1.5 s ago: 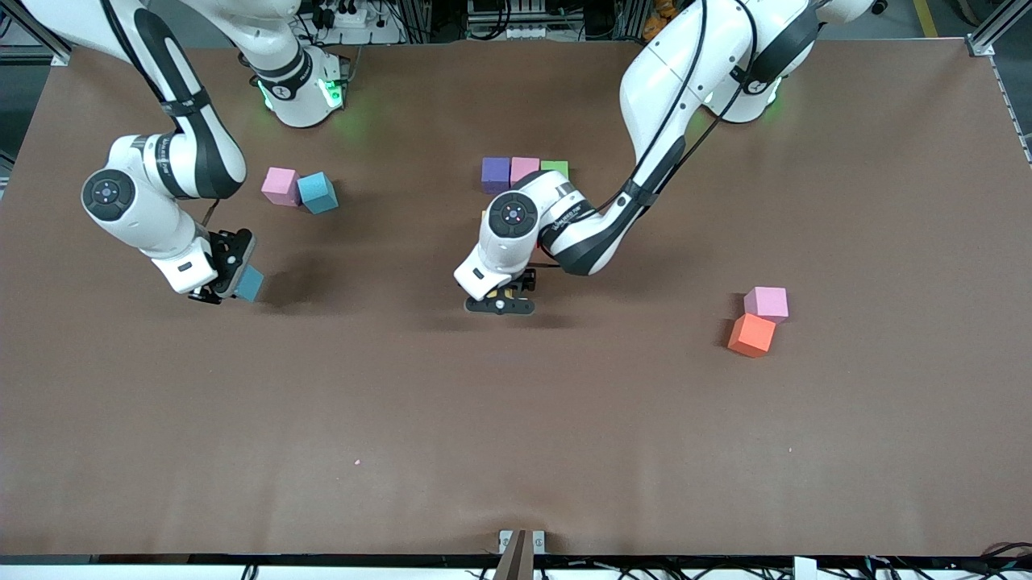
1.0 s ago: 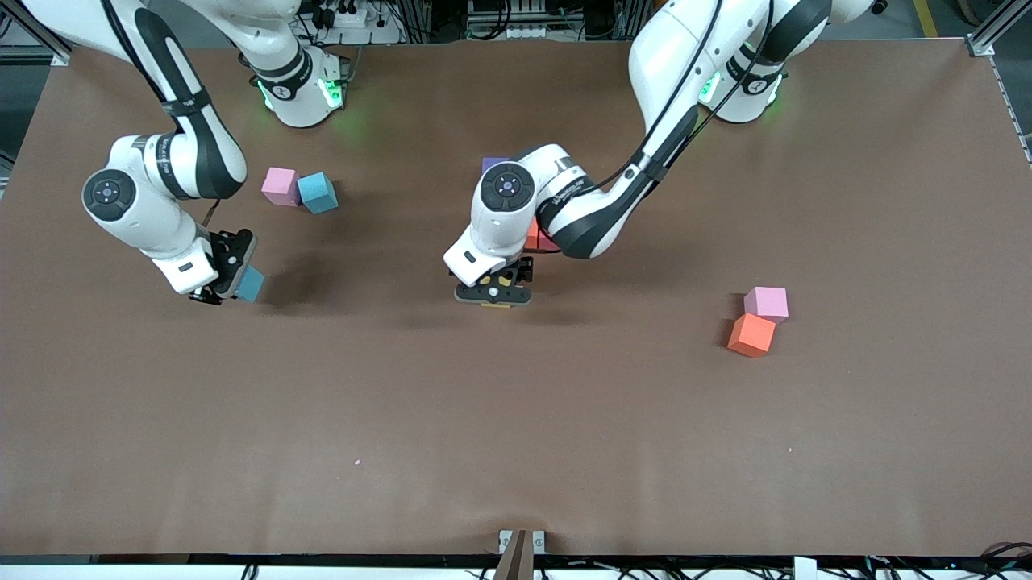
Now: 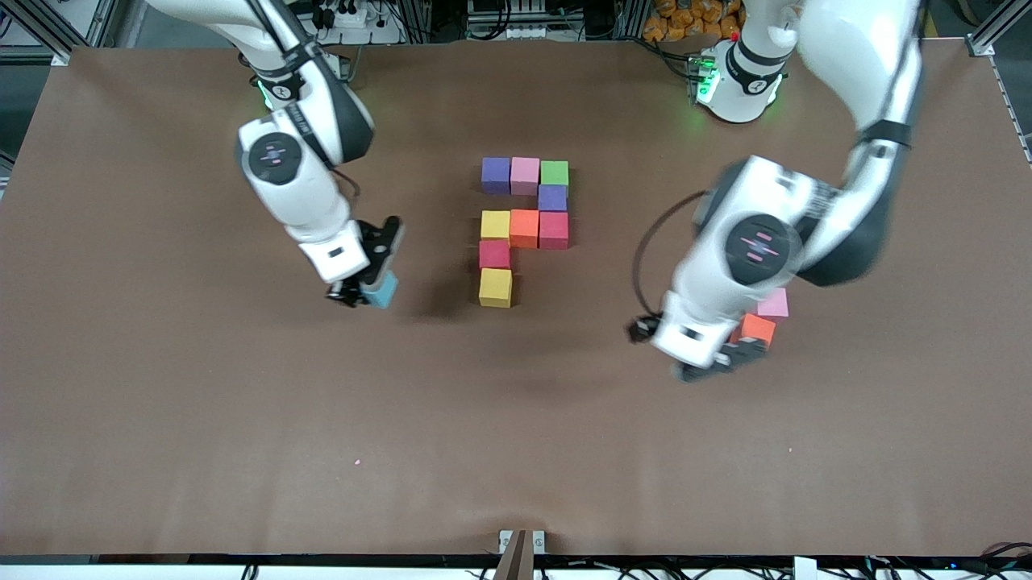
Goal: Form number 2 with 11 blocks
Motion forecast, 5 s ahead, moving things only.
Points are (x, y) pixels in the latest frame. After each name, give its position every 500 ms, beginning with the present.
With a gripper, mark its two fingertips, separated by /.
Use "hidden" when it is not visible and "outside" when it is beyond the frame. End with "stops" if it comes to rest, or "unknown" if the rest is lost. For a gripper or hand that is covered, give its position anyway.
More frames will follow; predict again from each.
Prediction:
blue cube: (379, 288) (458, 281) (536, 273) (542, 276) (534, 280) (527, 285) stops
orange cube: (751, 335) (751, 335) (751, 335) (751, 335) (751, 335) (751, 335) (751, 335) (751, 335) (736, 333) (708, 330) (681, 326)
robot's left gripper: (642, 337)/(692, 320) (734, 357)/(778, 332) (770, 350)/(814, 330) (779, 334)/(825, 327) (750, 330)/(797, 339) (748, 327)/(791, 343) (738, 329)/(780, 345) (737, 329)/(777, 345) (743, 333)/(768, 343) (724, 334)/(749, 339) (669, 329)/(694, 328)
robot's right gripper: (361, 303)/(372, 277) (475, 293)/(481, 267) (532, 289)/(533, 264) (535, 292)/(535, 268) (525, 295)/(524, 271) (519, 299)/(519, 275) (520, 300)/(519, 273) (522, 301)/(521, 273) (527, 307)/(526, 268) (522, 296)/(524, 255) (424, 297)/(432, 252)

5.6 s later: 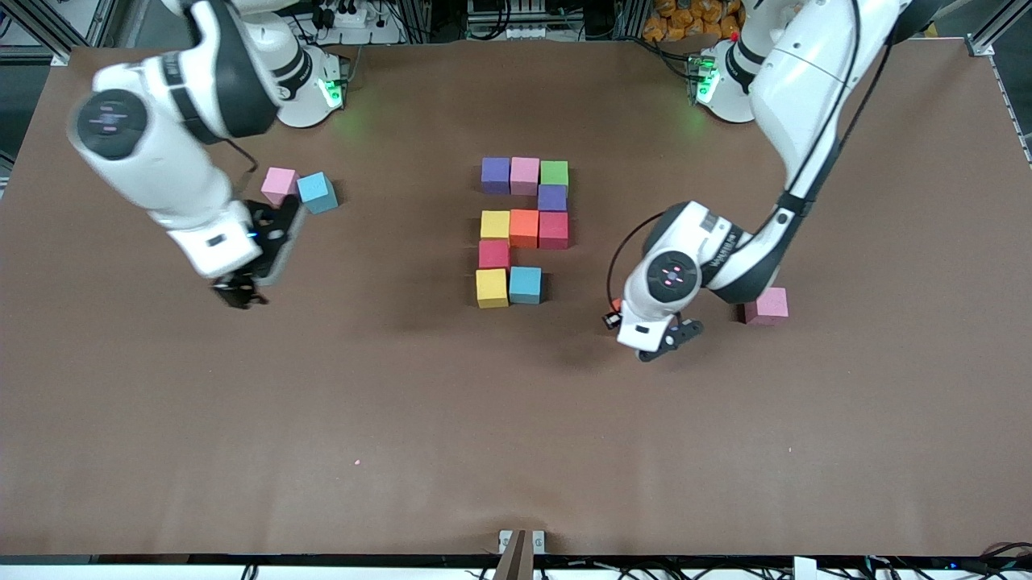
orange cube: (629, 316) (605, 319) (577, 310) (568, 302) (568, 301) (562, 293) (558, 287) stops
robot's left gripper: (618, 319)/(639, 307) (600, 325)/(615, 307) (572, 319)/(580, 297) (567, 313)/(569, 290) (568, 315)/(568, 291) (562, 307)/(562, 284) (559, 299)/(559, 276) (556, 297)/(557, 274) (555, 297)/(556, 274) (553, 296)/(554, 273) (554, 302)/(557, 265)
robot's right gripper: (258, 302)/(280, 253) (132, 292)/(188, 256) (69, 247)/(136, 233) (18, 209)/(88, 202) outside/(54, 203) outside/(54, 203) outside/(58, 204) outside/(55, 201) outside/(51, 200) outside/(39, 193) outside/(40, 193)

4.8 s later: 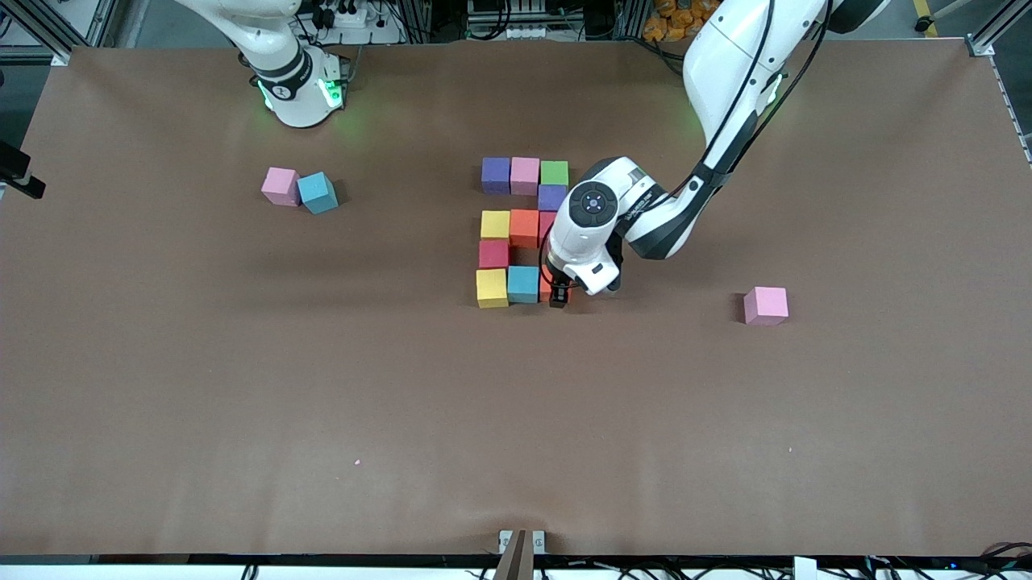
robot's left gripper: (554, 299)/(556, 268) (555, 303)/(557, 264) (556, 300)/(559, 260) (570, 310)/(572, 268) (623, 322)/(632, 278) (703, 324)/(725, 280) (780, 314)/(820, 278) (834, 270)/(893, 256) (860, 225)/(929, 219) (851, 209)/(920, 205) (886, 213)/(955, 205)

